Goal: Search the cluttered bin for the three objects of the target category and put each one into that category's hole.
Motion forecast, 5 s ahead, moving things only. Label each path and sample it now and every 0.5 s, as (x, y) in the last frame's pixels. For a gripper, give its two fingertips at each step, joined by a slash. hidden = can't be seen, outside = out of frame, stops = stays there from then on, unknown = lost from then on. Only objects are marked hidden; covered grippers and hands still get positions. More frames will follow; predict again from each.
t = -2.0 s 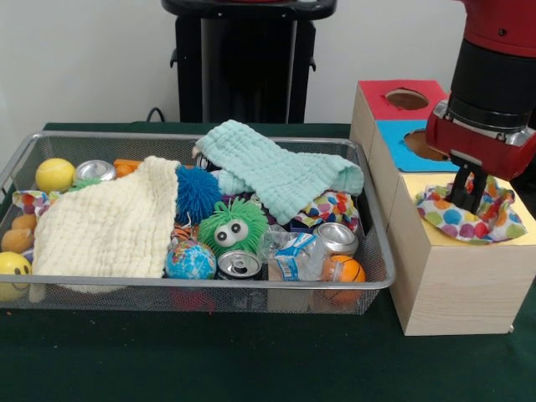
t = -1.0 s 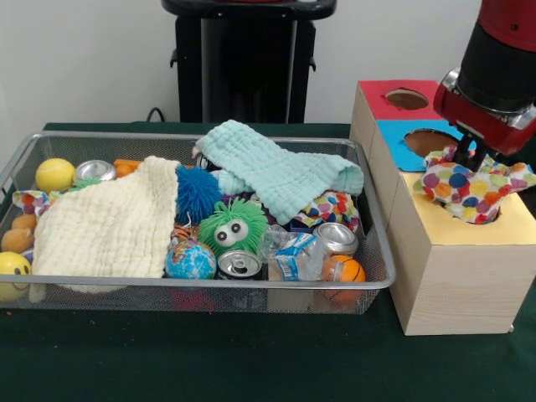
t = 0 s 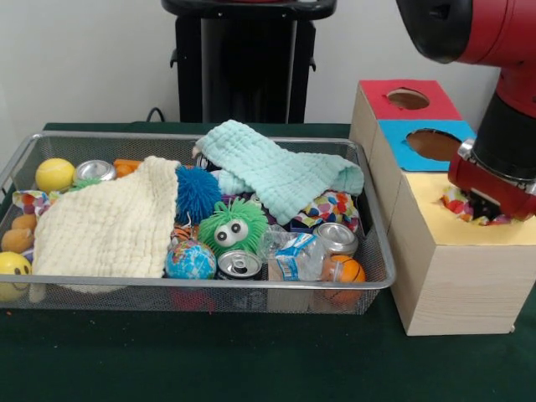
crumpled polka-dot paper: (476, 209) (474, 211) (472, 212) (472, 212) (472, 212) (465, 210) (466, 208) (471, 207) stops
gripper: (464, 247)/(464, 247) (461, 252)/(461, 252) (461, 252)/(461, 252) (461, 252)/(461, 252) (460, 251)/(460, 251) (449, 250)/(449, 250) (445, 231)/(445, 231) (460, 198)/(460, 198) (471, 182)/(471, 182) (465, 185)/(465, 185) (451, 209)/(451, 209)

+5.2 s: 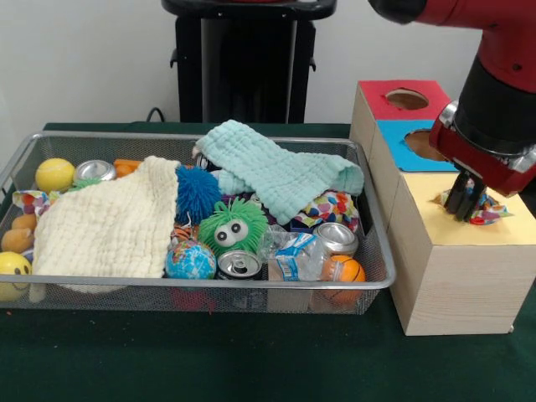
crumpled polka-dot paper: (473, 205) (476, 207) hidden hidden hidden (485, 222) stops
gripper: (450, 214)/(450, 214) (465, 229)/(465, 229) (461, 250)/(461, 250) (459, 249)/(459, 249) (467, 224)/(467, 224) (487, 193)/(487, 193) (466, 192)/(466, 192) (387, 203)/(387, 203) (338, 204)/(338, 204) (340, 206)/(340, 206) (350, 217)/(325, 194)

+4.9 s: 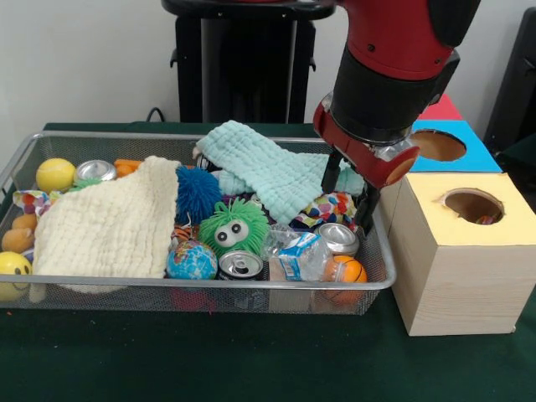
gripper: (350, 217)/(325, 194) (345, 219)/(322, 196) (350, 230)/(327, 208) (369, 217)/(345, 197) (378, 170)/(355, 150) (361, 169)/(339, 151) (351, 183)/(330, 165) (347, 196)/(327, 178) (342, 208)/(323, 191) (344, 220)/(324, 202) (350, 222)/(329, 203)

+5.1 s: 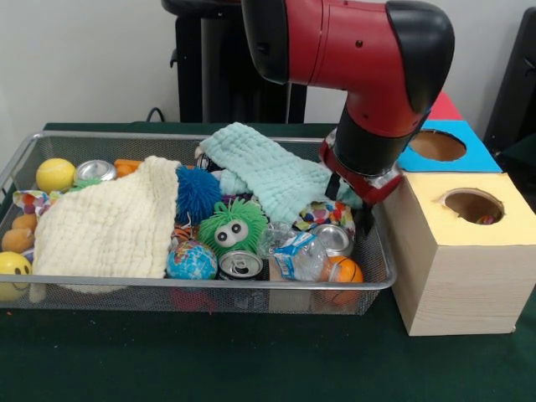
gripper: (350, 222)/(329, 203) (357, 228)/(335, 208) (349, 234)/(327, 214) (346, 246)/(323, 226) (357, 252)/(334, 233) (354, 232)/(332, 213) (351, 220)/(329, 202) (339, 221)/(336, 218) (335, 221)/(335, 221) (340, 207)/(340, 207) (359, 159)/(359, 159)

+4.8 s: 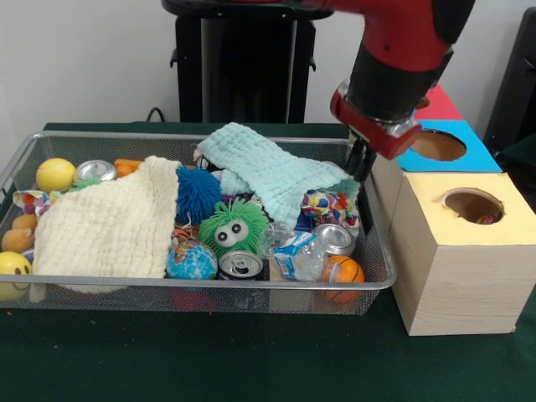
gripper: (349, 181)/(349, 181) (371, 143)/(371, 143) (380, 157)/(353, 138) (372, 164)/(346, 144) (364, 202)/(338, 184) (354, 223)/(330, 204) (345, 210)/(323, 192) (345, 194)/(324, 176) (348, 204)/(327, 187) (343, 212)/(322, 195) (341, 216)/(321, 199)

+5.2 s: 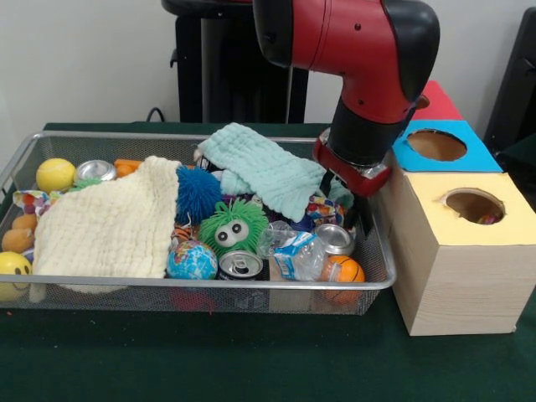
crumpled polka-dot paper: (329, 214) (327, 220) (328, 221) (327, 221) (325, 214) (319, 180) (319, 139) (323, 148) (334, 223) stops
mint green cloth: (273, 173) (275, 177) (276, 178) (277, 178) (277, 175) (275, 162) (284, 155) (295, 164) (293, 192) stops
gripper: (341, 223)/(320, 206) (340, 237)/(320, 220) (337, 234)/(324, 223) (330, 228)/(330, 228) (327, 224)/(327, 224) (318, 178)/(318, 178) (321, 139)/(321, 139) (321, 133)/(319, 130) (329, 144)/(308, 123) (327, 137)/(307, 118) (325, 160)/(305, 142)

